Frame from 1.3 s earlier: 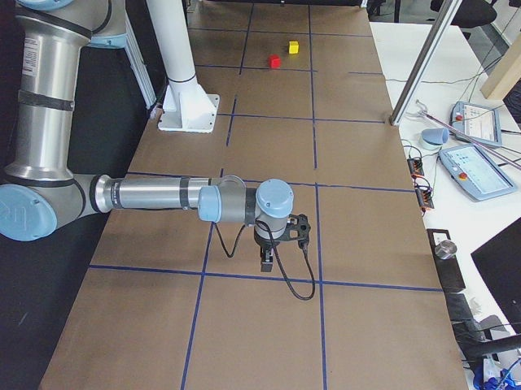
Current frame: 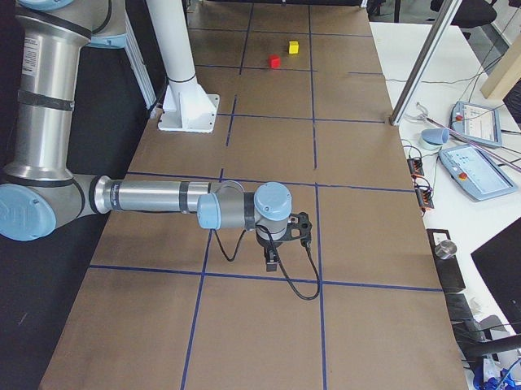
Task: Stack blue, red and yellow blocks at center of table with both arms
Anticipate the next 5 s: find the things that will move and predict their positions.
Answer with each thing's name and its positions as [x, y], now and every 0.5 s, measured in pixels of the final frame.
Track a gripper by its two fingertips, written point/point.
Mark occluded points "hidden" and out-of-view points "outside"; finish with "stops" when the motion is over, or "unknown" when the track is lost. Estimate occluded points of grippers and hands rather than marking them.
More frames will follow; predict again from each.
blue block: hidden hidden hidden [279, 217] [279, 217] [279, 217] [283, 193] [289, 154] [284, 134] [281, 125] [278, 117]
robot's right gripper: [268, 237]/[270, 264] [267, 229]/[270, 256] [267, 213]/[272, 236] [269, 208]/[278, 228] [271, 204]/[281, 222] [272, 211]/[279, 224] [282, 194]/[288, 204] [285, 150]/[287, 161] [280, 115]/[280, 124] [279, 109]/[279, 117] [276, 112]/[275, 119]

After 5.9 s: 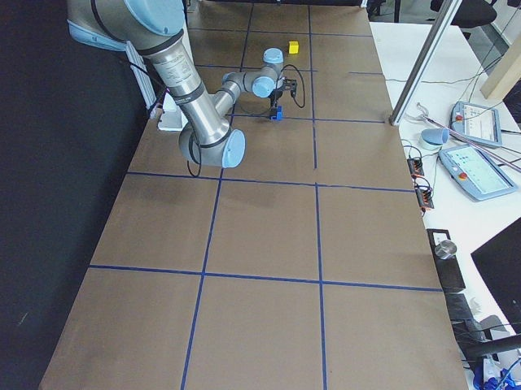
robot's left gripper: outside/[277, 4] outside/[277, 4] [281, 6]/[279, 11] [277, 28]/[279, 33] [270, 46]/[273, 53] [267, 51]/[273, 58] [267, 55]/[274, 63] [268, 60]/[272, 64] [272, 60]/[276, 64] [274, 72]/[276, 77] [272, 89]/[271, 94]
robot's right gripper: [275, 107]/[275, 118] [277, 100]/[277, 113] [287, 95]/[287, 110] [288, 111]/[289, 127] [287, 114]/[289, 130] [286, 114]/[289, 131] [286, 114]/[288, 130] [286, 114]/[288, 130] [286, 115]/[288, 131] [289, 132]/[293, 149] [293, 143]/[298, 162]

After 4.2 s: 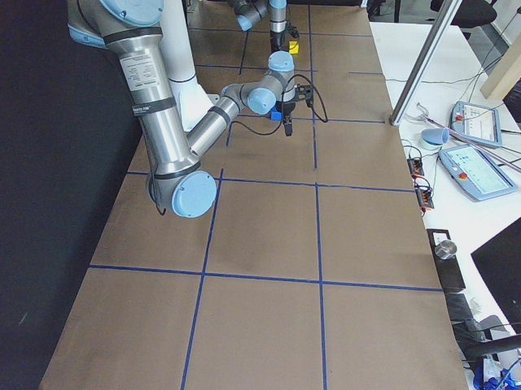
robot's left gripper: [274, 64]/[277, 68] [272, 78]/[272, 83] [274, 94]/[273, 99] [276, 98]/[275, 104] [272, 100]/[272, 107] [272, 101]/[271, 108] [272, 101]/[272, 108] [272, 101]/[271, 109] [271, 99]/[270, 110] [276, 88]/[275, 99] [286, 66]/[282, 76]
robot's right gripper: [286, 119]/[289, 135] [291, 138]/[296, 157] [293, 145]/[298, 163] stops

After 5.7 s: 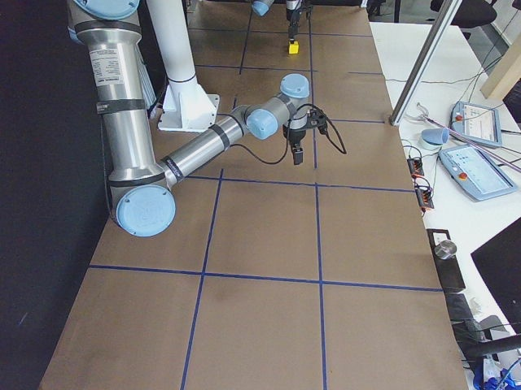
yellow block: [293, 47] [293, 47] [293, 47] [293, 47] [294, 48] [294, 48] [288, 58] [279, 74] [278, 81] [277, 87] [277, 94]
robot's left gripper: [294, 35]/[290, 44] [292, 32]/[292, 40] [291, 37]/[293, 45] [292, 40]/[295, 47] [292, 41]/[294, 48] [291, 43]/[293, 50] [293, 48]/[294, 51] [279, 70]/[280, 74] [270, 86]/[270, 92] [275, 93]/[276, 99] [275, 92]/[276, 99]

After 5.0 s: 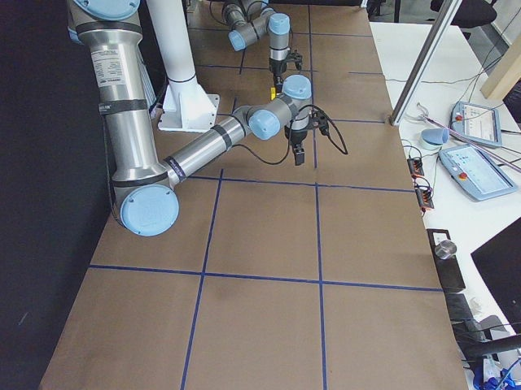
robot's left gripper: [275, 92]/[276, 99] [277, 90]/[279, 98] [277, 82]/[279, 92] [278, 55]/[276, 64] [283, 28]/[278, 37] [286, 2]/[281, 9] outside outside stops
robot's right gripper: [293, 145]/[298, 164] [293, 145]/[298, 164] [293, 145]/[298, 164] [298, 155]/[304, 174] [286, 198]/[294, 220] [262, 234]/[271, 260] [261, 240]/[269, 268] [263, 241]/[271, 268] [258, 241]/[265, 268] [250, 237]/[254, 265] [252, 243]/[257, 271]

